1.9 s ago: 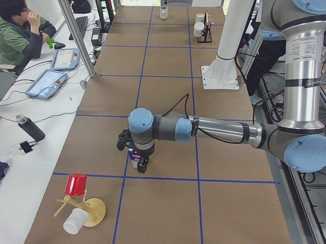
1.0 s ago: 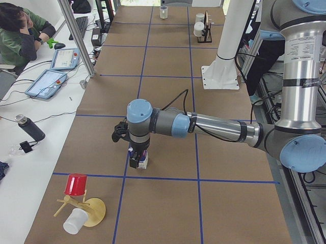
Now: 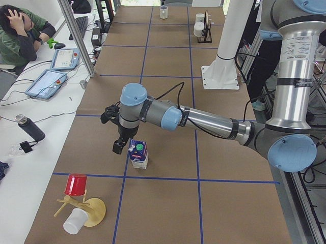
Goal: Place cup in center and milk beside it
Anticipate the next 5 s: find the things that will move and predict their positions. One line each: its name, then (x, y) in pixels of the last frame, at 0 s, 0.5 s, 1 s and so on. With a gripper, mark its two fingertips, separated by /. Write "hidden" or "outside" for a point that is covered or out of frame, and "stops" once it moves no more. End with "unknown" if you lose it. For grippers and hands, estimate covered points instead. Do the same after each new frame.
white mug: (164, 12) (164, 12) (164, 12) (163, 12) (163, 12) (163, 13) (158, 11) (153, 12) (148, 20) (146, 30) (150, 46)
right gripper: outside (162, 7)/(164, 5) (162, 8)/(164, 6) (162, 9)/(164, 7) (162, 8)/(164, 7) (162, 8)/(164, 7) (158, 7)/(160, 6) (153, 7)/(155, 6) (148, 15)/(150, 13) (147, 24)/(149, 23) (153, 40)/(155, 39)

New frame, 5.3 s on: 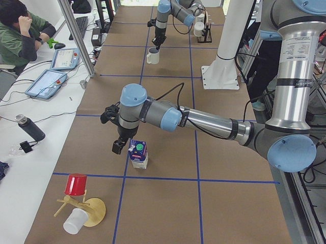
white mug: (153, 56) (157, 65) (160, 71) stops
left gripper: (117, 154)/(128, 146) (117, 154)/(128, 147) (117, 155)/(128, 147) (117, 155)/(128, 147) (117, 155)/(128, 147) (117, 155)/(128, 148) (118, 155)/(129, 148) (123, 155)/(132, 148) (130, 156)/(136, 148) (133, 157)/(138, 148) (135, 157)/(139, 146)
right gripper: (156, 50)/(158, 49) (161, 59)/(163, 58) (164, 65)/(166, 64) (166, 66)/(168, 65) (166, 66)/(168, 65) (159, 58)/(165, 55) (149, 39)/(155, 35) (144, 26)/(147, 21) outside outside outside

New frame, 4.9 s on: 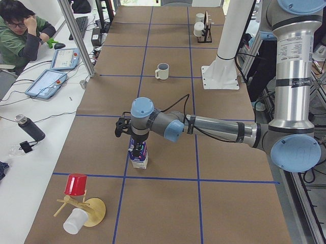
blue and white milk carton: (139, 155) (139, 155) (139, 155) (139, 155) (139, 155) (139, 148) (140, 140) (140, 133) (141, 111) (150, 92) (157, 81)
left gripper: (135, 157)/(139, 146) (135, 157)/(139, 146) (134, 156)/(138, 146) (133, 155)/(137, 145) (132, 154)/(136, 144) (133, 147)/(136, 137) (133, 139)/(136, 129) (133, 131)/(137, 122) (136, 107)/(138, 99) (146, 87)/(147, 81) (154, 74)/(155, 69)

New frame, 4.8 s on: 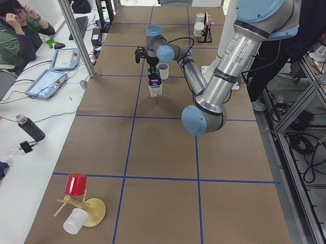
blue and white milk carton: (155, 83) (160, 78) (163, 75) stops
left gripper: (152, 77)/(153, 72) (157, 71)/(158, 67) (160, 68)/(161, 63) (160, 68)/(161, 63) (160, 68)/(161, 63) (149, 86)/(153, 78) (132, 114)/(141, 103) (115, 143)/(128, 128) (118, 169)/(133, 151) (125, 181)/(139, 162) (127, 178)/(137, 163)

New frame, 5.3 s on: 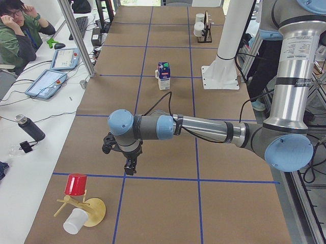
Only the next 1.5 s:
left gripper: (129, 175)/(136, 164) (132, 177)/(137, 166) (135, 179)/(138, 168) (136, 180)/(139, 169)

